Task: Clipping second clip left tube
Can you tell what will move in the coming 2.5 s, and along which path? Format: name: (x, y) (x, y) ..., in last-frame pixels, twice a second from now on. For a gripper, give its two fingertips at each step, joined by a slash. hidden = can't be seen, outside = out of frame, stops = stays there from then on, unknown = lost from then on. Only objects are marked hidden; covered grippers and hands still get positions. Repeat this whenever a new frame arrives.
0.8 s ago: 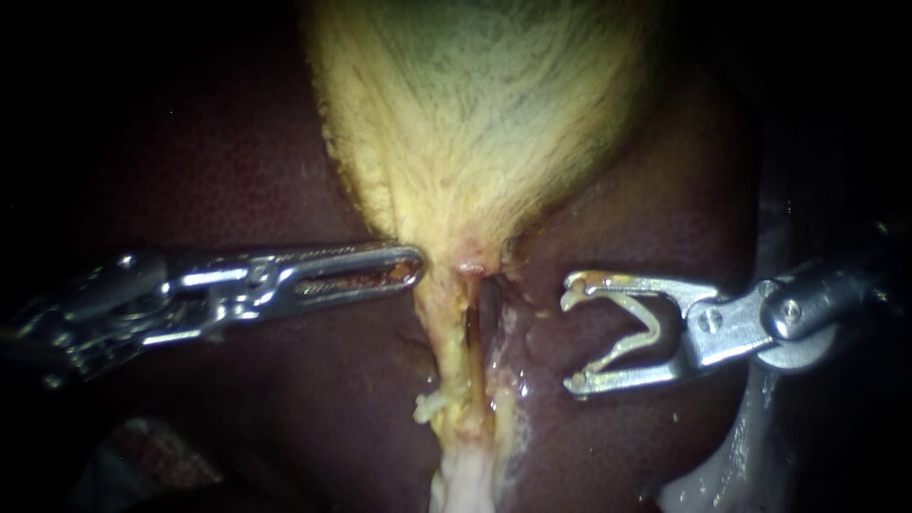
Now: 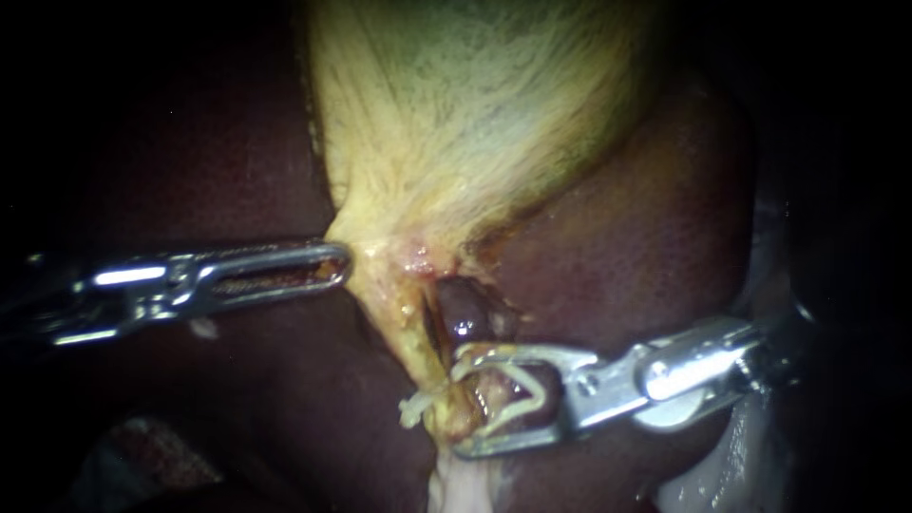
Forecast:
white surgical clip: (502, 396) (455, 388) (465, 362) (442, 378) (422, 392) (416, 398)
right gripper: (457, 353)/(455, 449) (409, 343)/(412, 436) (429, 323)/(426, 409) (400, 345)/(397, 425) (378, 367)/(374, 432) (379, 389)/(375, 412)

